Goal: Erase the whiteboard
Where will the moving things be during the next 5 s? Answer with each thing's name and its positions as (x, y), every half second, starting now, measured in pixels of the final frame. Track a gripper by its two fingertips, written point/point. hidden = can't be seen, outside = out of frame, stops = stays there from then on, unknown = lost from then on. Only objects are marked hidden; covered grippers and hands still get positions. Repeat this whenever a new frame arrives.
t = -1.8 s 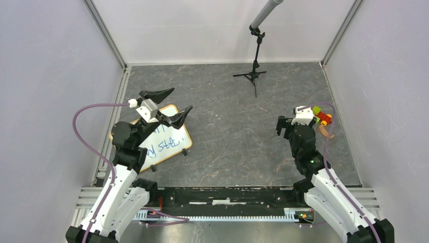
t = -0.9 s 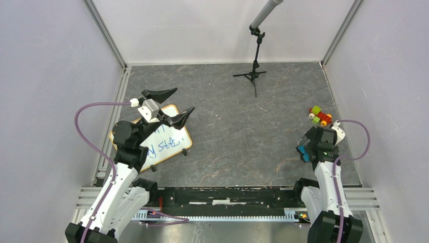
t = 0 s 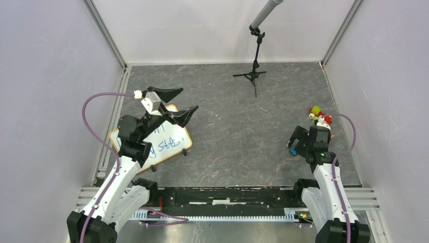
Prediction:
blue eraser: (294, 150) hidden hidden (203, 124) (178, 125) (166, 126) (198, 115) (231, 104) (239, 101) stops
robot's left gripper: (183, 88)/(197, 104) (174, 80)/(189, 87) (174, 84)/(188, 89) (172, 85)/(186, 90) (136, 84)/(155, 80) (136, 89)/(153, 82) (143, 110)/(159, 103) (176, 151)/(190, 146) (181, 150)/(190, 146) (180, 151)/(186, 148) (184, 151)/(186, 150)
robot's right gripper: (287, 143)/(304, 152) (291, 147)/(302, 154) (289, 147)/(296, 149) (247, 135)/(253, 134) (174, 128)/(179, 124) (166, 132)/(169, 127) (186, 134)/(190, 130) (230, 107)/(235, 106) (236, 105)/(241, 104) stops

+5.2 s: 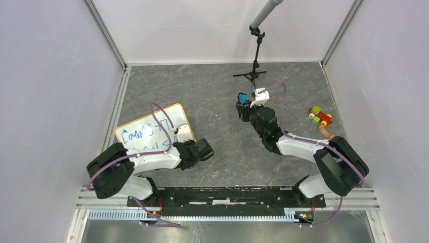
wood-framed whiteboard: (156, 136) (178, 127) (194, 121) (197, 121) (198, 121) (198, 121) (198, 121) (198, 121) (199, 121) stops
blue eraser: (243, 99) (253, 97) (256, 95) (243, 98) (215, 105) (214, 106) (214, 105) (214, 105) (209, 105) (199, 110) (209, 103)
robot's left gripper: (188, 151)/(190, 150) (216, 141)/(218, 141) (225, 137)/(237, 135) (184, 98)/(201, 96) (186, 89)/(198, 88) (194, 97)/(202, 96) (196, 100)/(203, 99) (198, 99)/(203, 98) stops
robot's right gripper: (238, 104)/(243, 104) (251, 101)/(256, 100) (254, 102)/(258, 102) (244, 102)/(249, 101) (212, 113)/(216, 110) (214, 112)/(218, 109) (212, 111)/(220, 106) (214, 109)/(218, 106) (204, 112)/(208, 109) (203, 110)/(206, 108) (211, 105)/(214, 104)

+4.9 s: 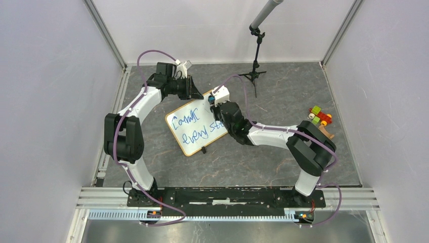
blue eraser: (212, 101) (199, 113) (209, 105) (204, 104) (203, 103) (200, 104) (203, 105) (204, 105) (191, 118) (192, 120) (188, 123)
robot's right gripper: (213, 104)/(216, 103) (201, 115)/(203, 114) (218, 103)/(220, 103) (198, 109)/(200, 107) (207, 104)/(209, 103) (194, 114)/(196, 113) (196, 114)/(197, 113) (206, 108)/(208, 107) (191, 122)/(193, 121) (207, 113)/(209, 112) (186, 122)/(188, 120)

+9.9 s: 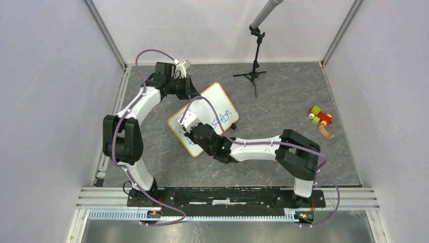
blue eraser: hidden hidden hidden hidden (195, 138) hidden (198, 125) (190, 134) (203, 129) (201, 132) (206, 130)
robot's right gripper: (189, 127)/(190, 125) (181, 130)/(182, 128) (178, 131)/(179, 129) (186, 138)/(187, 136) (198, 140)/(200, 139) (186, 133)/(187, 132) (202, 127)/(204, 126) (190, 140)/(191, 138) (211, 126)/(213, 125) (197, 136)/(199, 135) (211, 129)/(212, 128)

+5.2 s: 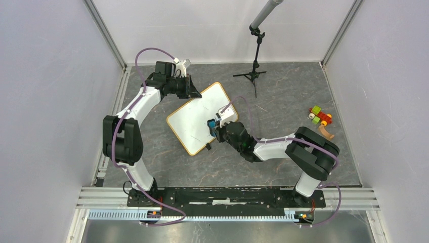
blue eraser: (212, 127) (202, 134) (215, 125) (196, 125) (212, 115) (202, 120) (221, 111) (220, 113) (216, 116) (227, 111) (217, 119)
robot's right gripper: (213, 128)/(215, 127) (200, 135)/(201, 134) (216, 126)/(217, 125) (192, 128)/(193, 126) (215, 114)/(216, 114) (199, 119)/(200, 118) (224, 110)/(226, 109) (224, 112)/(226, 111) (216, 118)/(218, 117) (231, 110)/(233, 110) (217, 123)/(218, 122)

